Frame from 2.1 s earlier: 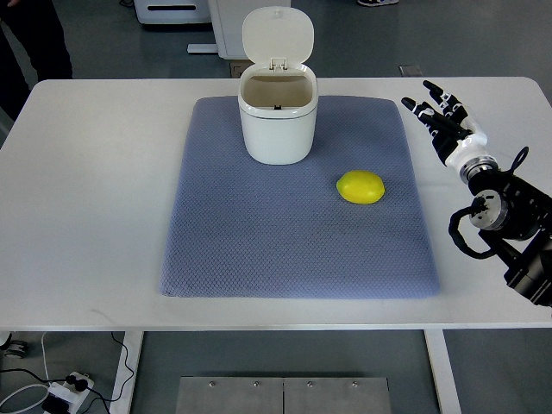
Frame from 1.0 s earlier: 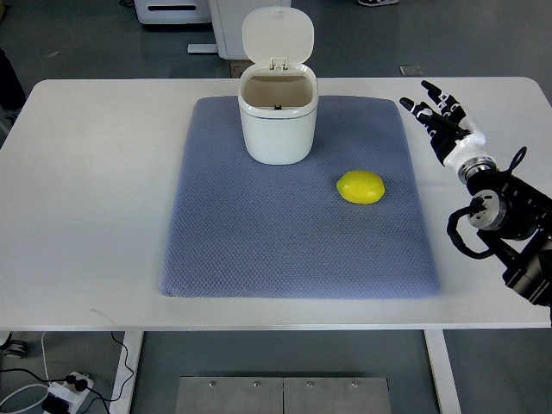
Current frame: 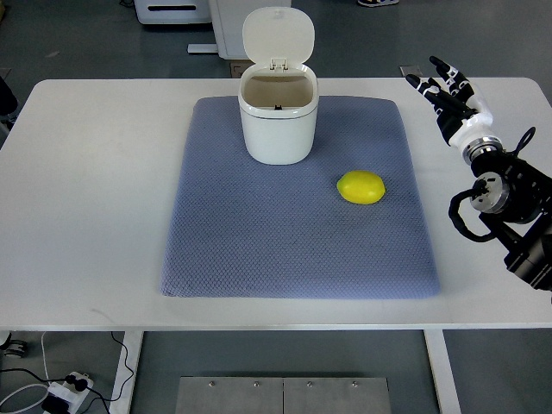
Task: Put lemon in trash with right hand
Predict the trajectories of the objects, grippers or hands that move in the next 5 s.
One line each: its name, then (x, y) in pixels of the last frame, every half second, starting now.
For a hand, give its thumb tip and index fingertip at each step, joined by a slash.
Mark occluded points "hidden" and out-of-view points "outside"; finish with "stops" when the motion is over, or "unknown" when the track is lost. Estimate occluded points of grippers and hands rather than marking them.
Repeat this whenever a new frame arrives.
yellow lemon: (361, 187) (361, 187) (361, 187) (361, 187) (361, 187) (361, 187) (361, 187) (361, 187) (360, 184) (356, 180) (374, 169)
black and white five-fingered robot hand: (407, 77)/(431, 58) (422, 61)/(446, 42) (405, 70)/(426, 38) (394, 115)/(404, 71) (383, 163)/(383, 112) (363, 199)/(359, 151) (352, 211)/(346, 165) (355, 212)/(349, 168) (358, 202)/(352, 165) (354, 196)/(349, 161) (371, 184)/(367, 149)

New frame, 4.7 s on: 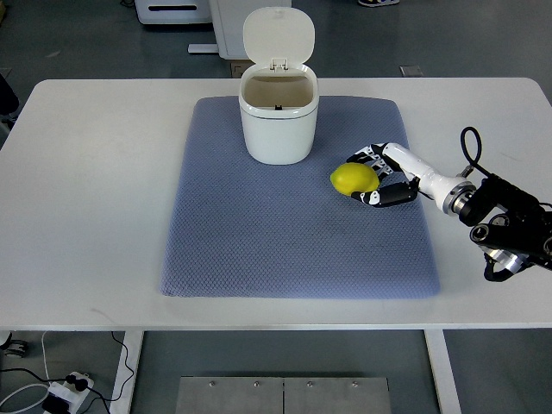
yellow lemon: (354, 179) (385, 162) (440, 84) (414, 58) (354, 60) (317, 58) (291, 59) (278, 64) (277, 66) (276, 82) (278, 103)
black and white five-fingered robot hand: (352, 195)/(348, 160) (382, 176)/(378, 142) (435, 101)/(433, 62) (410, 75)/(408, 36) (351, 75)/(348, 38) (312, 73)/(312, 37) (286, 73)/(286, 39) (273, 77)/(274, 44) (272, 80)/(273, 46) (273, 81)/(272, 44) (277, 89)/(274, 45)

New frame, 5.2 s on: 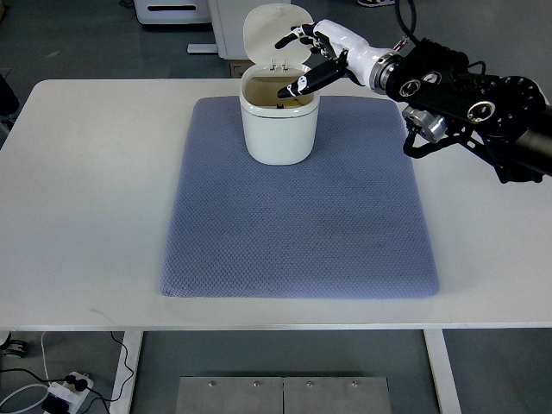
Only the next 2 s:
black and white five-fingered robot hand: (279, 94)/(276, 47) (310, 92)/(304, 40) (389, 90)/(390, 42) (440, 82)/(456, 42) (461, 78)/(479, 59)

